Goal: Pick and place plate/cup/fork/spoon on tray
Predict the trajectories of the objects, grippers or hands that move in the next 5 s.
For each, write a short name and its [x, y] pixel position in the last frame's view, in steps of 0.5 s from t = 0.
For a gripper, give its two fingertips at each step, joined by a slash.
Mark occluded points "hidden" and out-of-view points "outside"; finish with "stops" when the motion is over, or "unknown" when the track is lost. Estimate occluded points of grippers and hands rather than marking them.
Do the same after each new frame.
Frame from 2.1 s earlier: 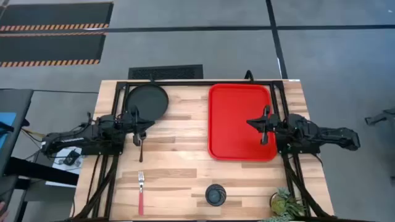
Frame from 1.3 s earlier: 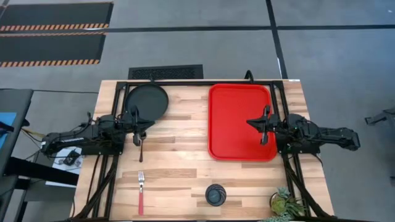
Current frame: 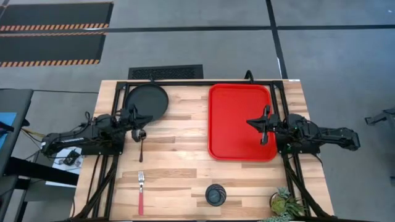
red tray: [242, 122] [242, 122] [242, 122] [242, 122] [242, 122] [242, 122] [242, 122] [242, 122] [240, 124] [236, 126] [231, 123]
robot's left gripper: [153, 118]/[153, 118] [161, 118]/[161, 118] [183, 122]/[183, 122] [203, 126]/[203, 126] [215, 126]/[215, 126] [211, 122]/[212, 123] [207, 117]/[210, 119] [208, 120]/[213, 122] [209, 119]/[211, 120] [207, 113]/[208, 114] [207, 104]/[208, 104]

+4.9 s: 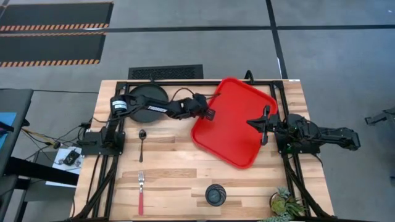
red tray: [234, 123] [220, 125] [206, 129] [203, 131] [207, 136] [207, 135] [205, 136] [202, 138] [201, 141] stops
robot's left gripper: [208, 106]/[209, 107] [198, 94]/[199, 95] [196, 97]/[196, 98] [200, 98]/[200, 99] [203, 103]/[203, 103] [202, 102]/[202, 103] [200, 103]/[200, 105] [196, 106]/[196, 107] stops

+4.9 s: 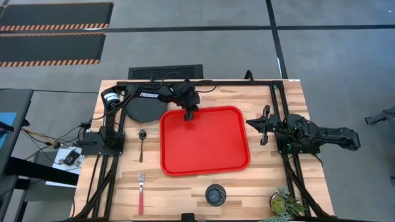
robot's left gripper: [198, 109]/[198, 110] [198, 109]/[198, 110] [198, 108]/[198, 110] [201, 109]/[201, 111] [190, 123]/[190, 123] [182, 124]/[182, 124] [181, 126]/[181, 126] [180, 134]/[180, 134] [177, 137]/[177, 137] [172, 133]/[172, 133] [170, 131]/[170, 131]
robot's right gripper: [246, 122]/[247, 121] [246, 122]/[247, 121] [246, 122]/[247, 121] [246, 122]/[247, 121] [246, 122]/[247, 121] [247, 119]/[248, 118] [240, 122]/[240, 121] [236, 125]/[236, 124] [243, 126]/[243, 125] [244, 127]/[244, 127] [246, 132]/[246, 132]

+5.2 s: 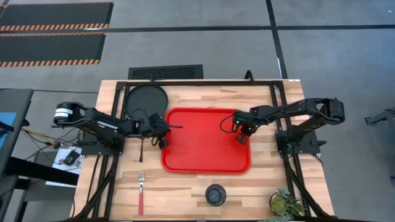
metal spoon: [142, 144] [142, 144] [142, 144] [142, 144] [142, 144] [142, 144] [142, 144] [142, 144] [142, 144] [141, 145] [151, 138]
robot's left gripper: [170, 131]/[170, 131] [170, 132]/[170, 132] [167, 130]/[167, 130] [161, 124]/[161, 124] [157, 119]/[159, 121] [150, 130]/[152, 131] [140, 144]/[142, 144] [140, 144]/[146, 146] [140, 145]/[145, 146] [143, 145]/[143, 145] [159, 137]/[160, 137]
robot's right gripper: [246, 132]/[246, 132] [246, 129]/[246, 129] [245, 129]/[245, 129] [237, 126]/[238, 126] [217, 124]/[217, 124] [215, 126]/[215, 126] [215, 127]/[215, 127] [215, 128]/[215, 128] [215, 128]/[215, 128] [215, 128]/[215, 128] [214, 125]/[214, 125]

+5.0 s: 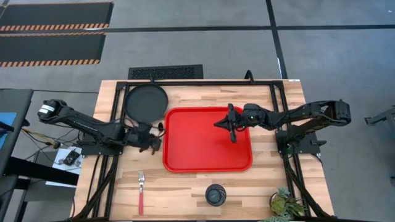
metal spoon: [151, 138] [162, 134] [172, 131] [183, 128] [184, 129] [186, 130] [204, 132] [228, 134] [238, 135] [240, 136] [242, 136]
robot's left gripper: [159, 137]/[160, 137] [180, 126]/[180, 126] [187, 128]/[187, 128] [188, 128]/[188, 128] [191, 129]/[191, 129] [191, 129]/[191, 129] [188, 129]/[191, 132] [188, 133]/[188, 135] stops
robot's right gripper: [214, 125]/[214, 125] [198, 118]/[199, 115] [189, 120]/[192, 115] [190, 118]/[191, 116] [190, 118]/[191, 116] [192, 116]/[192, 116] [201, 116]/[201, 116] [230, 122]/[230, 121] [234, 120]/[234, 120] stops

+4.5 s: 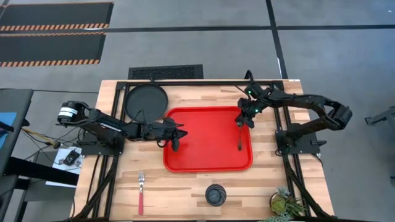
robot's left gripper: [188, 133]/[188, 133] [188, 133]/[188, 133] [188, 134]/[188, 134] [188, 134]/[188, 134] [188, 134]/[188, 134] [182, 135]/[182, 135] [164, 137]/[164, 137] [162, 136]/[162, 136] [162, 135]/[162, 135] [162, 137]/[162, 137] [162, 140]/[162, 140]
robot's right gripper: [235, 121]/[235, 120] [236, 120]/[236, 120] [236, 123]/[236, 122] [235, 123]/[236, 121] [234, 121]/[236, 117] [248, 122]/[248, 122] [254, 126]/[254, 126] [257, 131]/[257, 131] [253, 138]/[253, 138] [251, 142]/[251, 142] [251, 143]/[251, 143]

